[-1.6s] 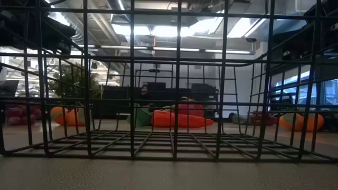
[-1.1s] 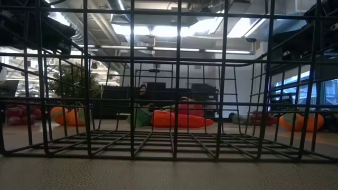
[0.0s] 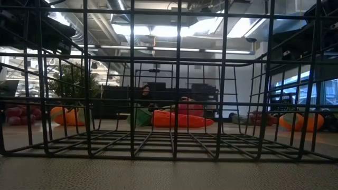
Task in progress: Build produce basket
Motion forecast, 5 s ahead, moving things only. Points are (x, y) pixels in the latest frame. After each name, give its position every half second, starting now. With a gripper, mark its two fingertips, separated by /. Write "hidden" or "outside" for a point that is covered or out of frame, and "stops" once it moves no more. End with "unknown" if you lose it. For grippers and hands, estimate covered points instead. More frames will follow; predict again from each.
left gripper: (68, 54)/(74, 34) (67, 53)/(75, 33) (64, 48)/(77, 30) (59, 36)/(82, 24) (54, 24)/(86, 17) (52, 22)/(88, 17) (52, 22)/(90, 18) (51, 23)/(91, 20) (51, 23)/(91, 21) (52, 24)/(91, 23) (53, 24)/(91, 24)
right gripper: (285, 59)/(275, 38) (282, 50)/(274, 31) (275, 44)/(269, 28) (262, 41)/(258, 29) (249, 38)/(247, 29) (225, 42)/(222, 36) (200, 59)/(196, 53) (190, 81)/(186, 78) (189, 91)/(185, 88) (188, 94)/(184, 90) (188, 97)/(184, 92)

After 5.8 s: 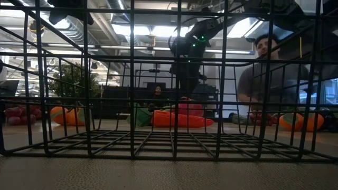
pink dragon fruit: (186, 110) (186, 110) (186, 107) (186, 104) (186, 100) (184, 82) (174, 40) (161, 5) (179, 4) (198, 2) (200, 1)
left gripper: (53, 24)/(91, 24) (53, 24)/(91, 24) (53, 24)/(91, 24) (53, 24)/(91, 24) (53, 24)/(91, 24) (53, 24)/(91, 24) (51, 25)/(86, 28) (55, 24)/(84, 26) (56, 23)/(82, 23) (57, 21)/(80, 19) (58, 21)/(79, 17)
right gripper: (188, 102)/(184, 98) (188, 107)/(185, 102) (188, 105)/(184, 99) (187, 101)/(183, 95) (186, 97)/(183, 91) (185, 77)/(182, 71) (178, 34)/(175, 27) outside outside outside outside

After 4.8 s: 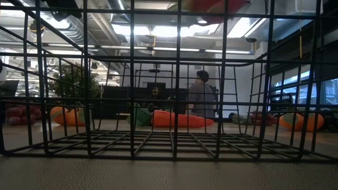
pink dragon fruit: (209, 1) (187, 1) (168, 1) (157, 9) (142, 25) (140, 33) (137, 48) (122, 76) (115, 89) stops
right gripper: outside outside (212, 21)/(182, 6) (206, 36)/(176, 15) (197, 58)/(168, 32) (197, 62)/(168, 39) (200, 68)/(162, 44) (195, 53)/(166, 19) (185, 30)/(170, 6) (182, 15)/(173, 4) (166, 15)/(169, 8)

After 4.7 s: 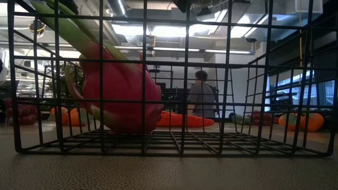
left gripper: (58, 19)/(76, 13) (58, 19)/(76, 13) (58, 19)/(76, 12) (58, 18)/(76, 12) (58, 18)/(76, 12) (58, 18)/(76, 13) (58, 18)/(76, 13) (57, 17)/(76, 14) (56, 16)/(76, 14) (56, 16)/(76, 14) (52, 19)/(77, 21)
right gripper: (183, 12)/(175, 2) (155, 16)/(165, 13) (127, 21)/(154, 23) (108, 32)/(132, 31) (107, 43)/(115, 47) (107, 43)/(116, 48) (107, 43)/(120, 52) (111, 49)/(126, 58) (118, 54)/(132, 60) (111, 46)/(116, 50) (132, 15)/(139, 17)

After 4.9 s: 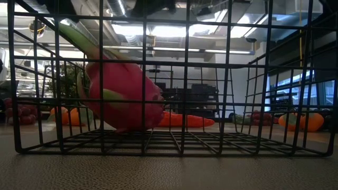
pink dragon fruit: (118, 90) (118, 90) (118, 90) (118, 90) (118, 90) (118, 90) (118, 90) (117, 86) (109, 87) stops
black wire basket: (174, 79) (174, 79) (174, 79) (174, 79) (174, 79) (174, 79) (174, 79) (166, 66) (165, 77) (166, 80) (166, 80)
left gripper: (53, 18)/(77, 21) (49, 21)/(77, 23) (38, 31)/(68, 30) (37, 31)/(69, 31) (35, 31)/(70, 32) (35, 31)/(70, 33) (35, 31)/(70, 33) (35, 32)/(72, 37) (35, 32)/(72, 35) stops
right gripper: (132, 15)/(139, 17) outside (226, 23)/(222, 18) (231, 34)/(227, 28) (237, 45)/(232, 39) (211, 58)/(207, 54) (201, 99)/(196, 94) (202, 115)/(195, 112) (186, 99)/(182, 95) (181, 103)/(178, 98) (182, 112)/(178, 107)

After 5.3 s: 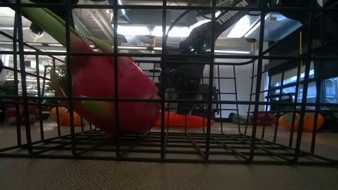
purple sweet potato: hidden hidden (166, 108) (155, 77) (152, 38) (150, 11) (158, 38) (170, 75) (189, 115) (194, 120) (199, 126)
left gripper: (35, 32)/(71, 34) (35, 32)/(71, 34) (35, 32)/(71, 34) (35, 32)/(71, 34) (35, 30)/(69, 30) (35, 27)/(67, 27) (35, 26)/(68, 28) (38, 27)/(73, 33) stops
right gripper: (185, 117)/(178, 113) (182, 119)/(176, 115) (172, 111)/(168, 107) (163, 81)/(158, 77) (169, 45)/(164, 40) (173, 21)/(167, 14) (171, 49)/(162, 39) (175, 77)/(168, 67) (179, 72)/(168, 65) (176, 43)/(166, 38) (172, 14)/(165, 11)

